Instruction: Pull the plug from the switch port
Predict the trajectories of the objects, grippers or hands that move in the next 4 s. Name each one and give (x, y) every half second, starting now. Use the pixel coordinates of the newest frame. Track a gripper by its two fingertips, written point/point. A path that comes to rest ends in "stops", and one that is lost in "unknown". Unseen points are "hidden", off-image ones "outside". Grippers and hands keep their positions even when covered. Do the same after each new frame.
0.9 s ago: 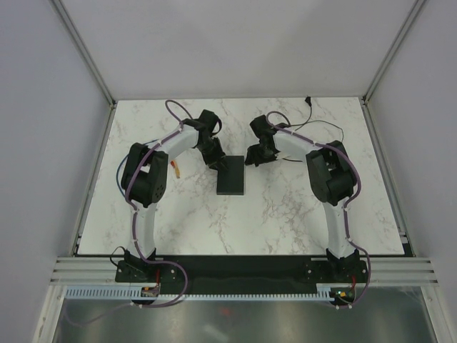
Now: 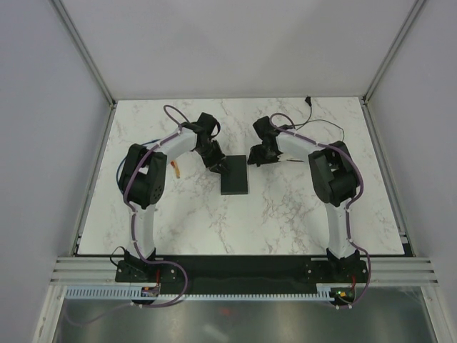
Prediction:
black plug on thin cable: (251, 162) (253, 163) (255, 163) (265, 146) (277, 132) (304, 127) hidden hidden hidden
robot's left gripper: (225, 175)/(228, 173) (225, 175)/(229, 173) (226, 176)/(229, 174) (226, 176)/(229, 173) (221, 173)/(227, 171) (222, 162)/(228, 161) (217, 165)/(224, 164) (215, 166)/(225, 164) (211, 177)/(227, 174)
robot's right gripper: (251, 163)/(251, 163) (252, 165)/(252, 165) (255, 164)/(255, 164) (264, 157)/(264, 157) (277, 135)/(277, 135) (299, 132)/(299, 132) (300, 133)/(303, 134) (293, 131)/(305, 135) (279, 162)/(300, 167)

